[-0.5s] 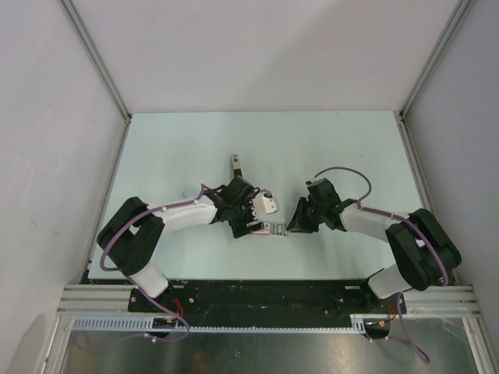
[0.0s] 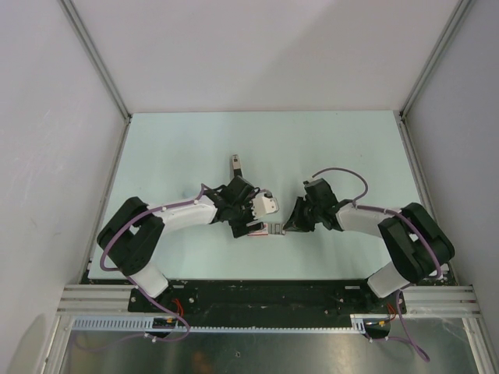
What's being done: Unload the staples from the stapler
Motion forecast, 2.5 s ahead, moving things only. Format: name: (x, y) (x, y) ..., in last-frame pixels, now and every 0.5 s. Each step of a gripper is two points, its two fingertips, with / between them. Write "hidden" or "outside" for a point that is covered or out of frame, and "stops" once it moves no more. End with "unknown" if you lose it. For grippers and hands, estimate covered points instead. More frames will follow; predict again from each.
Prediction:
small inner tray with staples: (274, 229) (265, 230) (259, 231) hidden hidden hidden
robot's left gripper: (242, 211)/(247, 232) (241, 210)/(247, 231) (241, 210)/(247, 231) (241, 210)/(246, 231) (240, 209)/(246, 231) (234, 179)/(246, 202)
robot's right gripper: (284, 228)/(285, 228) (275, 230)/(276, 230) (268, 231)/(269, 232) (265, 232)/(268, 233) (264, 230)/(276, 234) (280, 213)/(301, 217)

